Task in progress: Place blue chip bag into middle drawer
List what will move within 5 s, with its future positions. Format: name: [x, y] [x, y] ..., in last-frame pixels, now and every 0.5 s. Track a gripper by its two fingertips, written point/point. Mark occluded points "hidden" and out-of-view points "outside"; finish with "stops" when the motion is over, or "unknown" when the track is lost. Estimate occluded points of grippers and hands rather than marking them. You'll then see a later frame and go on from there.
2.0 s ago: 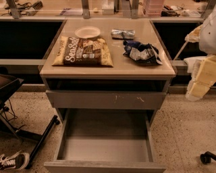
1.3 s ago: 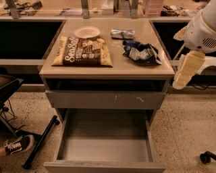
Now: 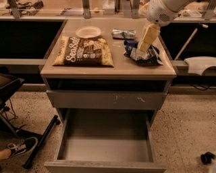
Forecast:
blue chip bag: [142, 53] [142, 53] [142, 53] [142, 53] [142, 53] [142, 53] [142, 52] [142, 51] [156, 53] [175, 56] [195, 59]
white robot gripper with yellow fingers: [140, 53]/[139, 13] [134, 50]/[134, 16] [142, 54]/[144, 23] [152, 58]/[155, 29] [147, 61]/[149, 32] [141, 63]/[142, 37] [139, 61]/[140, 41] [139, 57]/[141, 45] [152, 57]/[155, 49] [171, 60]/[174, 52] [190, 63]/[194, 56]

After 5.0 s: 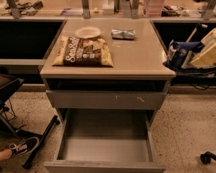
blue chip bag: [195, 59] [192, 64] [190, 74] [189, 99] [189, 108] [169, 119] [141, 131] [141, 132] [139, 134] [134, 137] [129, 140]
white robot gripper with yellow fingers: [190, 63]/[194, 56] [187, 68]/[191, 59] [184, 78]/[189, 68] [183, 102]/[188, 92] [183, 110]/[188, 100] [161, 122]/[167, 112] [133, 134]/[138, 124] [133, 135]/[138, 126] [130, 136]/[136, 127] [126, 138]/[131, 130] [121, 141]/[126, 132]

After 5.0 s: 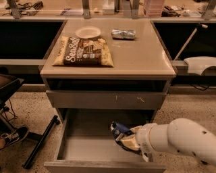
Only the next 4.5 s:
blue chip bag: [129, 140] [122, 142] [119, 139] [118, 134] [118, 133] [119, 136] [119, 138] [119, 141] [119, 145] [119, 147]
white robot gripper with yellow fingers: [121, 141]/[126, 132] [115, 143]/[120, 135] [113, 140]/[118, 133] [112, 134]/[117, 128] [112, 134]/[117, 128] [113, 137]/[117, 131] [114, 139]/[118, 133] [113, 140]/[119, 132] [112, 142]/[121, 131] [112, 143]/[122, 131]

